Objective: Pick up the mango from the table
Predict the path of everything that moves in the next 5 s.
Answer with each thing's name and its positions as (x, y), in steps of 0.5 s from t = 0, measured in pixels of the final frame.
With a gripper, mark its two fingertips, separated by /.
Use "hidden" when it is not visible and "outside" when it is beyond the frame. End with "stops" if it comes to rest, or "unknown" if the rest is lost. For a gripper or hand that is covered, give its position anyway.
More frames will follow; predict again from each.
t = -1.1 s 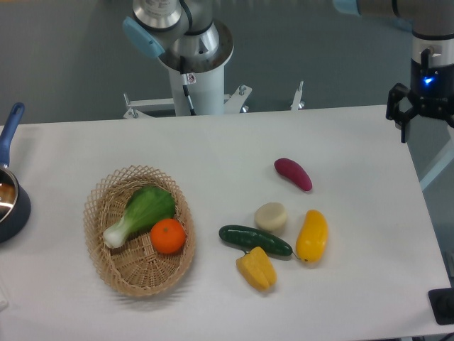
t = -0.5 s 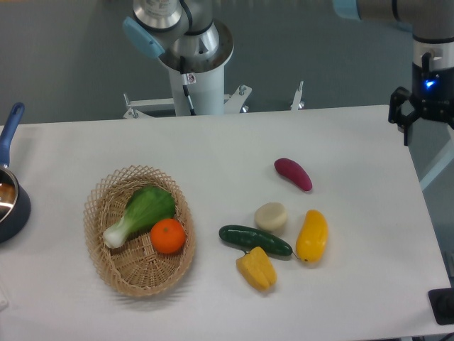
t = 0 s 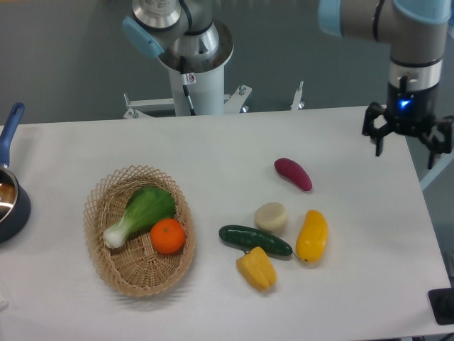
yellow mango: (312, 236) (312, 236) (312, 236) (312, 236) (312, 236) (312, 236) (312, 236) (312, 236) (314, 238) (327, 239) (344, 239)
gripper: (432, 164)/(384, 152) (394, 188)/(349, 178) (372, 220)/(330, 209) (354, 235)/(314, 222) (344, 244)/(305, 231) (332, 249)/(294, 236) (329, 247)/(292, 234) (330, 245)/(294, 232) (321, 244)/(303, 237) (338, 246)/(318, 239) (360, 251)/(332, 248)

